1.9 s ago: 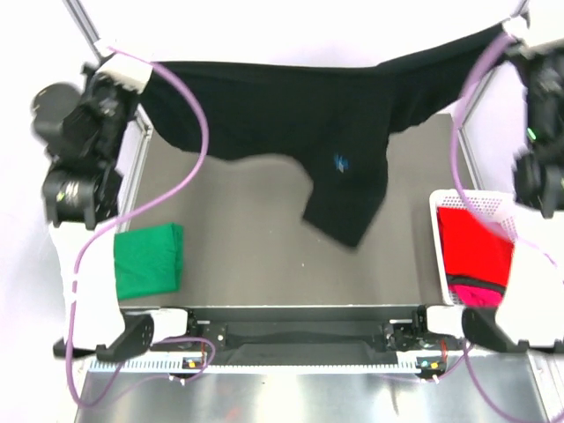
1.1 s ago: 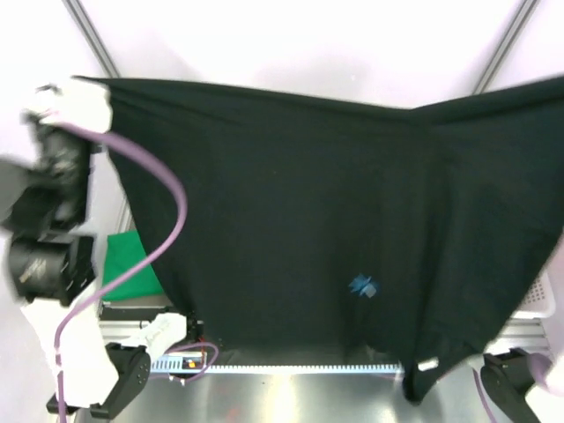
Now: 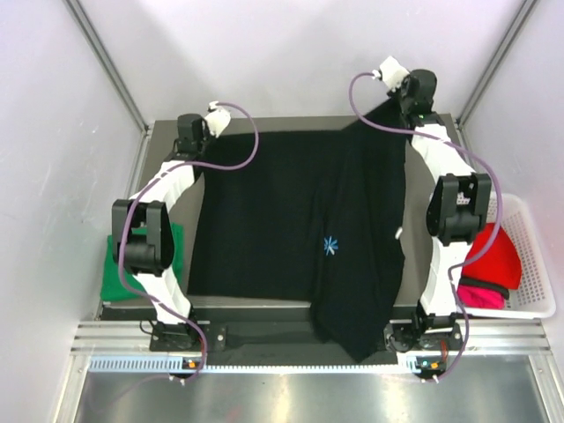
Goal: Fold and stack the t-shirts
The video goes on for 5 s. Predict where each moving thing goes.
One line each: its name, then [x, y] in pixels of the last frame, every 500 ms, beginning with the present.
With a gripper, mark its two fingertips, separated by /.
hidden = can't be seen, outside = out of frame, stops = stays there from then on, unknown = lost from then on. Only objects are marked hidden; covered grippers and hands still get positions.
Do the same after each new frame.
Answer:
black t-shirt with blue star: [305, 222] [306, 205] [314, 185] [307, 223] [331, 249] [302, 257] [307, 233] [305, 218] [303, 217] stops
robot's left gripper: [196, 138]/[196, 138] [194, 109]/[194, 109] [155, 83]/[155, 83] [56, 131]/[56, 131] [94, 99]/[94, 99] [187, 139]/[187, 139] [196, 145]/[196, 145] [191, 118]/[191, 118] [185, 105]/[185, 105] [196, 131]/[196, 131] [195, 135]/[195, 135]
robot's right gripper: [416, 87]/[416, 86] [417, 71]/[417, 71] [526, 41]/[526, 41] outside outside [413, 104]/[413, 104] [403, 98]/[403, 98] [398, 76]/[398, 76] [388, 86]/[388, 86] [384, 107]/[384, 107] [397, 88]/[397, 88]

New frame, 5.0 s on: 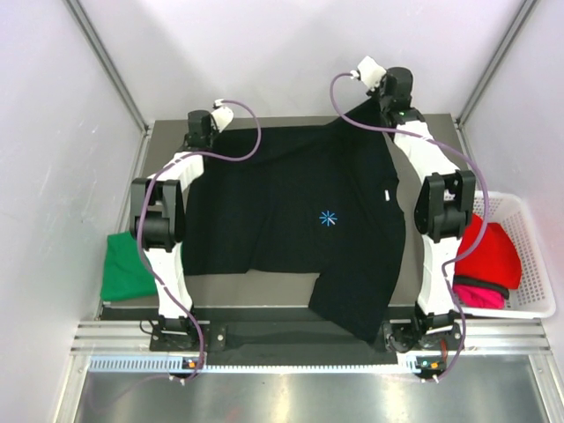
black t-shirt with blue star: [302, 212] [301, 213] [301, 215] [301, 214] [302, 217] [302, 225] stops
robot's left gripper: [196, 135]/[196, 135] [189, 133]/[189, 133] [202, 132]/[202, 132] [194, 130]/[194, 130] [186, 134]/[186, 134] [183, 155]/[183, 155] [185, 163]/[185, 163] [187, 180]/[187, 180] [180, 190]/[191, 192] [179, 157]/[189, 158] [208, 167]/[215, 167]
robot's right gripper: [396, 87]/[396, 87] [397, 108]/[397, 108] [392, 115]/[392, 115] [396, 125]/[397, 125] [403, 127]/[403, 127] [404, 152]/[404, 152] [404, 163]/[404, 163] [402, 181]/[402, 181] [394, 191]/[401, 186] [384, 174]/[391, 169] [370, 151]/[379, 146]

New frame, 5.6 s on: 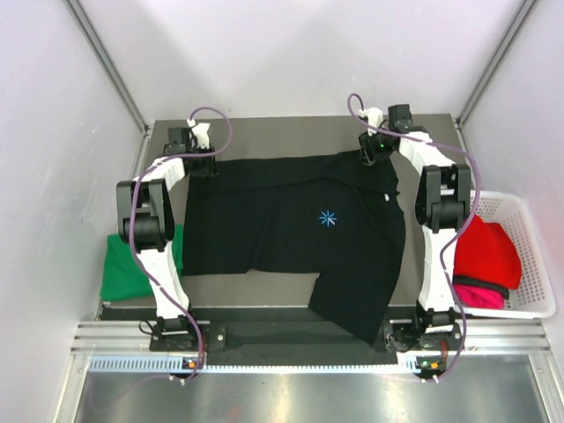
robot's left gripper: [211, 171]/[218, 171] [211, 174]/[218, 175] [212, 179]/[219, 179] [212, 178]/[218, 178] [212, 178]/[218, 178] [212, 179]/[218, 179] [206, 170]/[214, 171] [207, 160]/[215, 161] [198, 158]/[207, 155] [202, 161]/[212, 156] [203, 160]/[212, 155]
robot's right gripper: [362, 162]/[370, 158] [355, 166]/[363, 161] [354, 168]/[361, 163] [354, 159]/[361, 154] [352, 168]/[358, 164] [352, 171]/[353, 171] [342, 183]/[345, 179] [359, 171]/[366, 165] [378, 142]/[386, 140] [377, 152]/[384, 153] [374, 144]/[380, 147]

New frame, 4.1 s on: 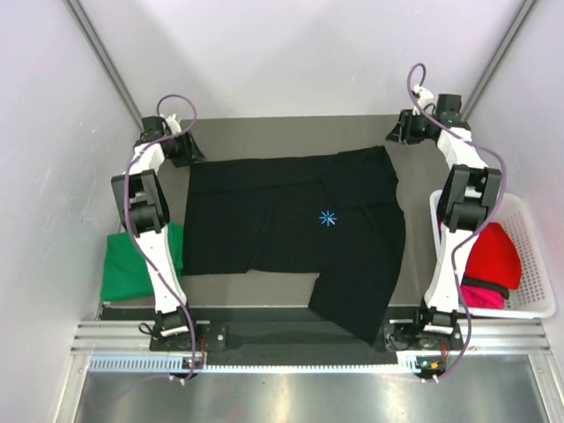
robot's left gripper: [197, 162]/[206, 158] [203, 160]/[212, 156] [204, 160]/[213, 155] [207, 160]/[216, 155] [203, 158]/[214, 154] [188, 156]/[201, 152] [180, 160]/[193, 158] [189, 168]/[196, 167] [197, 165]/[197, 165] [198, 154]/[198, 154] [197, 151]/[197, 151]
robot's right gripper: [385, 139]/[393, 138] [375, 152]/[382, 154] [373, 144]/[379, 146] [378, 146]/[379, 147] stops

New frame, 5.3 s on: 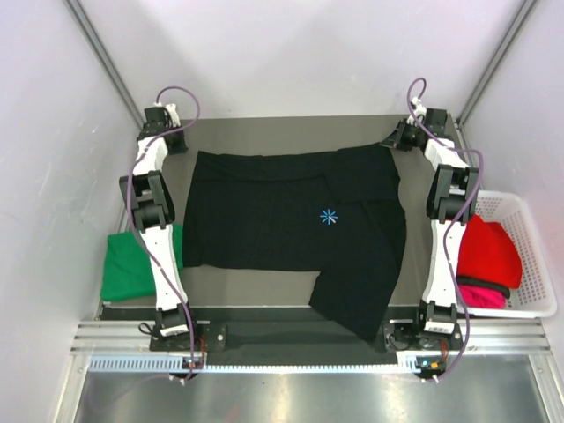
robot's left gripper: [187, 150]/[187, 150] [189, 147]/[191, 147] [199, 172]/[206, 170] [199, 170]/[207, 171] [192, 176]/[201, 179] [196, 178]/[199, 180] [197, 182]/[197, 182] [188, 183]/[193, 185] [173, 176]/[189, 180] [184, 190]/[199, 193] [184, 154]/[201, 153]
robot's right gripper: [382, 144]/[382, 144] [383, 145]/[384, 145] [390, 147]/[398, 150] [408, 148]/[419, 148] [404, 170]/[417, 168] [403, 171]/[415, 170] [402, 171]/[415, 170] [398, 178]/[410, 175] [378, 257]/[379, 244] [371, 289]/[368, 276] [372, 188]/[379, 180]

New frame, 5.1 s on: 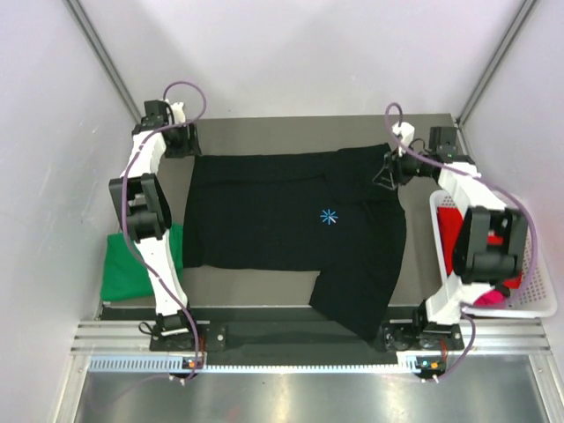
black t-shirt with blue star: [305, 225] [305, 225] [305, 225] [305, 225] [305, 224] [304, 220] [303, 213] [303, 208] stops
robot's left gripper: [185, 156]/[202, 154] [194, 166]/[205, 164] [198, 163]/[200, 162] [199, 162]/[200, 162] [199, 162]/[199, 162] [200, 155]/[200, 155] [201, 148]/[201, 148] [193, 145]/[203, 144] [169, 143]/[189, 140] [186, 202]/[202, 204] [181, 202]/[197, 204]
robot's right gripper: [374, 181]/[381, 174] [378, 160]/[386, 158] [381, 153]/[392, 153] [381, 148]/[393, 149] [384, 150]/[384, 150] [384, 147]/[384, 147] [382, 136]/[382, 136] [383, 132]/[389, 132] [401, 141]/[410, 140] [375, 248]/[378, 239] [373, 290]/[371, 281]

